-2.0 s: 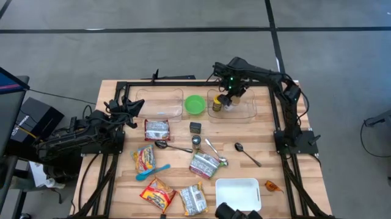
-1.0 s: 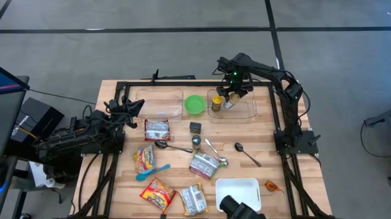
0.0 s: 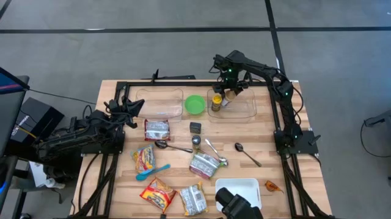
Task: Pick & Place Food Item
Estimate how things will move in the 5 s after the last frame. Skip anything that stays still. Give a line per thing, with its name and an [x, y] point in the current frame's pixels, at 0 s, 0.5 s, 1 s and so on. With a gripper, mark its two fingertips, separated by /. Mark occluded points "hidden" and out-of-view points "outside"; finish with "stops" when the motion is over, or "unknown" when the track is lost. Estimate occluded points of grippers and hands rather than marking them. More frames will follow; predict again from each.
robot's right gripper: [224, 99]/[233, 98] [225, 100]/[235, 98] [226, 102]/[236, 99] [225, 102]/[235, 100] [226, 101]/[236, 98] [224, 101]/[235, 98] [224, 100]/[236, 97] [226, 96]/[237, 93] [222, 81]/[234, 76] [205, 76]/[215, 67] [182, 102]/[185, 88]

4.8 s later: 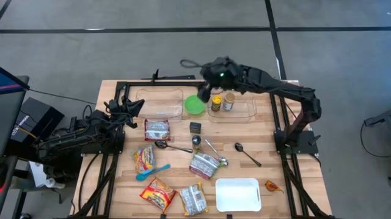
robot's right gripper: [193, 86]/[200, 73] [171, 112]/[173, 98] [174, 113]/[176, 100] [197, 113]/[199, 100] [220, 110]/[222, 98] [226, 110]/[228, 99] [225, 111]/[228, 100] [234, 110]/[235, 104] [238, 110]/[238, 110] [237, 115]/[237, 115] [234, 118]/[234, 117]

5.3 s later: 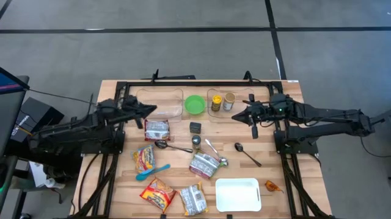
robot's left gripper: [158, 107]/[158, 107] [157, 124]/[157, 124] [145, 127]/[145, 127] [143, 127]/[144, 128] [142, 124]/[146, 127] [143, 126]/[147, 128] [145, 128]/[149, 129] [147, 128]/[148, 129] [149, 129]/[149, 129] [152, 128]/[152, 128] [147, 130]/[147, 130]

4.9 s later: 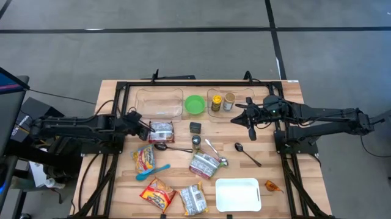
dark red and silver snack bag: [161, 132] [161, 132] [161, 132] [161, 133] [161, 133] [162, 133] [162, 133] [166, 134] [171, 130] [168, 114] [165, 98]
robot's left gripper: [149, 129]/[149, 129] [148, 130]/[149, 130] [147, 127]/[151, 128] [147, 127]/[151, 128] [150, 130]/[153, 131] [152, 130]/[154, 131] [153, 130]/[153, 130] [158, 130]/[158, 130] [164, 128]/[164, 128] [166, 124]/[166, 124] [162, 103]/[162, 103]

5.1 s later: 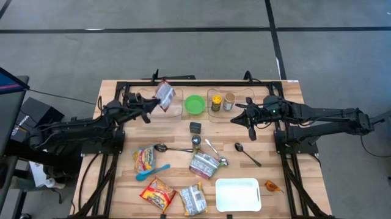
dark red and silver snack bag: [164, 95] [167, 99] [170, 99] [171, 100] [172, 101] [173, 103] [173, 104] [173, 104] [170, 106] stops
robot's left gripper: [160, 99]/[160, 99] [160, 101]/[160, 101] [165, 100]/[165, 100] [167, 101]/[167, 101] [168, 103]/[168, 103] [170, 106]/[170, 106] [171, 108]/[172, 111] [171, 112]/[173, 115] [169, 109]/[171, 113] [161, 96]/[163, 98] [159, 99]/[160, 100]

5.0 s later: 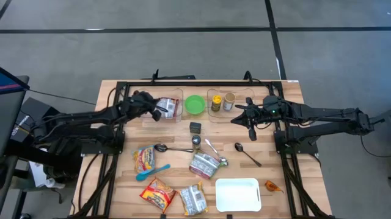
robot's left gripper: [159, 100]/[159, 100] [154, 104]/[154, 104] [156, 105]/[156, 105] [158, 108]/[158, 108] [163, 108]/[163, 108] [165, 108]/[165, 108] [164, 104]/[164, 104] [166, 107]/[166, 107] [165, 142]/[165, 142] [160, 165]/[160, 165] [164, 164]/[164, 164]

